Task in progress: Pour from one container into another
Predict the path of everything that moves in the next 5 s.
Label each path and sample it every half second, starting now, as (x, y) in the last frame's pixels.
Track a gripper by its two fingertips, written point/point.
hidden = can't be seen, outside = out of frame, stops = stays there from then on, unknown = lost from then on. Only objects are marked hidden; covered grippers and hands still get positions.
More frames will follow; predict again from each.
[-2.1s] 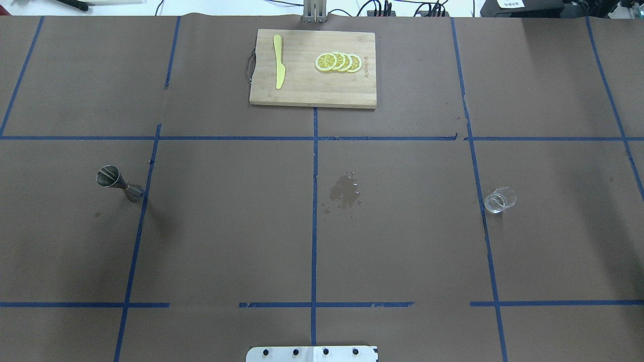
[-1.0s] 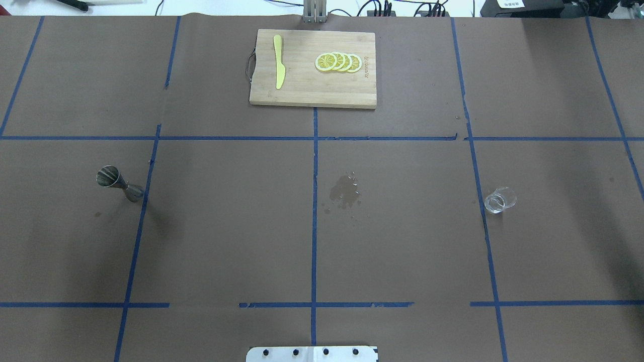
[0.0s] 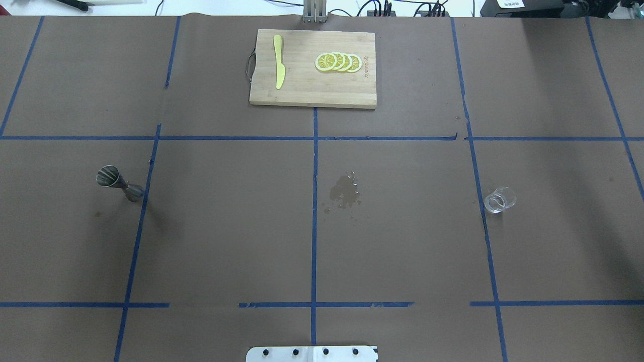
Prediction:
robot's left gripper: outside outside (51, 98)/(79, 114) (75, 111)/(111, 123) (66, 131)/(108, 139) (57, 141)/(100, 144) (61, 151)/(104, 152) (75, 161)/(116, 164) (87, 169)/(127, 172) (94, 172)/(134, 177) (106, 175)/(144, 179)

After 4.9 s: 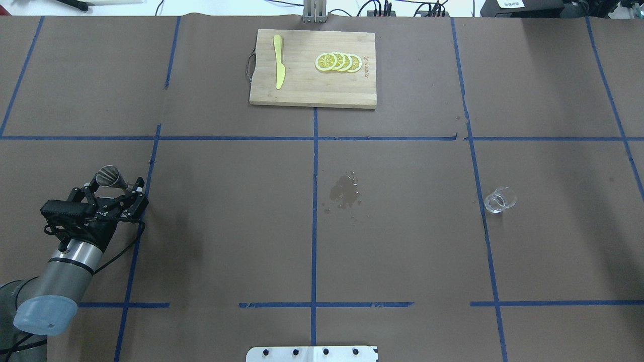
steel jigger: (120, 184) (120, 184) (120, 184) (120, 184) (120, 184) (120, 184) (120, 184) (121, 181) (127, 178) (141, 178) (169, 183)
robot's left gripper: (103, 174)/(142, 179) (108, 175)/(145, 179) (106, 177)/(141, 180) (113, 177)/(139, 180) (116, 177)/(138, 180) (117, 178)/(138, 181) (120, 179)/(137, 181) (126, 179)/(134, 179) (131, 175)/(139, 176) (146, 175)/(155, 178) (178, 183)/(185, 188)

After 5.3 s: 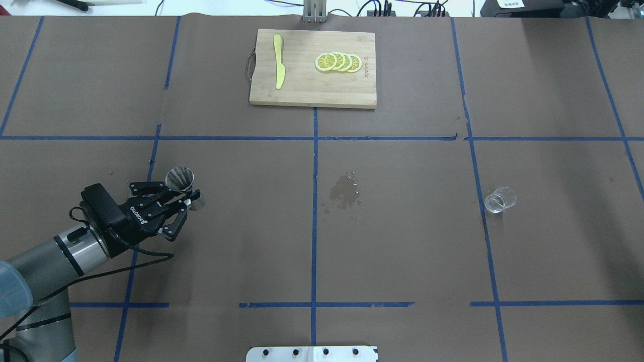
steel jigger: (184, 186) (219, 170) (253, 155) (291, 154) (320, 165) (330, 170) (328, 171) (326, 171) (324, 171) stops
robot's left gripper: (195, 184)/(201, 191) (234, 174)/(238, 183) (262, 153)/(263, 162) (296, 157)/(298, 166) (330, 172)/(333, 181) (334, 173)/(337, 182) (333, 174)/(336, 183) (331, 173)/(334, 182) (329, 173)/(332, 181) (325, 174)/(328, 183) (324, 175)/(327, 183)
robot's right gripper: outside outside outside outside outside outside (616, 111)/outside (521, 143)/(566, 150) (481, 166)/(524, 171) (478, 174)/(519, 178) (489, 180)/(529, 183)

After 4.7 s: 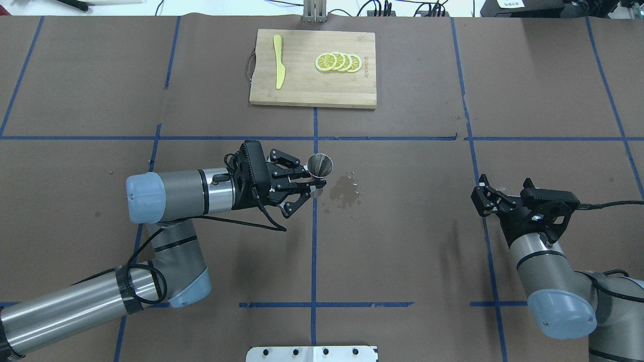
small clear glass cup: (500, 200) (500, 200) (500, 200) (500, 200) (500, 200) (500, 200) (500, 200) (498, 199) (493, 195) (483, 180) (461, 168)
robot's right gripper: (484, 177)/(524, 181) (489, 183)/(529, 186) (488, 189)/(528, 191) (483, 192)/(522, 194) (480, 193)/(519, 195) (481, 194)/(518, 196) (485, 193)/(514, 194) (486, 192)/(507, 193) (481, 186)/(502, 187) (469, 169)/(492, 167) (449, 163)/(472, 158)

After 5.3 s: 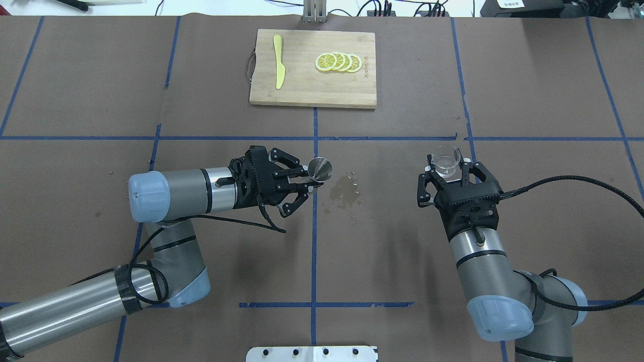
small clear glass cup: (446, 162) (411, 151) (377, 141) (363, 139) (356, 139) (353, 139) (352, 141) (345, 138) (345, 137) stops
robot's right gripper: (429, 156)/(452, 151) (395, 146)/(419, 139) (363, 137)/(387, 128) (354, 137)/(376, 126) (350, 139)/(370, 126) (348, 140)/(367, 127) (348, 143)/(366, 129) (341, 139)/(357, 123) (340, 139)/(353, 123) (344, 137)/(354, 120) (345, 137)/(355, 120)

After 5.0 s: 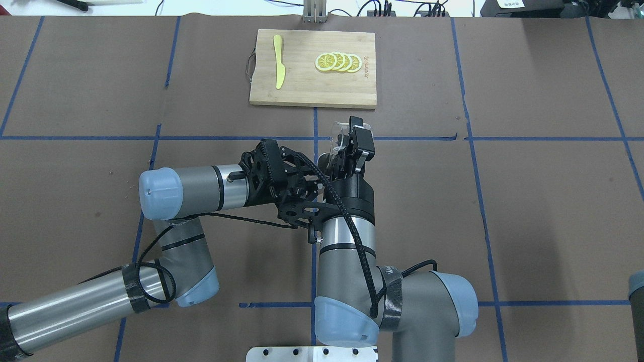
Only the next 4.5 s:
small clear glass cup: (350, 136) (350, 136) (351, 135) (352, 132) (351, 132) (351, 132) (350, 130) (349, 126) (353, 124) (374, 125)
robot's right gripper: (345, 137)/(355, 120) (346, 137)/(355, 120) (346, 136)/(354, 119) (347, 134)/(355, 117) (347, 134)/(354, 117) (346, 135)/(353, 117) (346, 133)/(353, 115) (343, 128)/(354, 110) (346, 124)/(364, 107) (367, 126)/(390, 113)

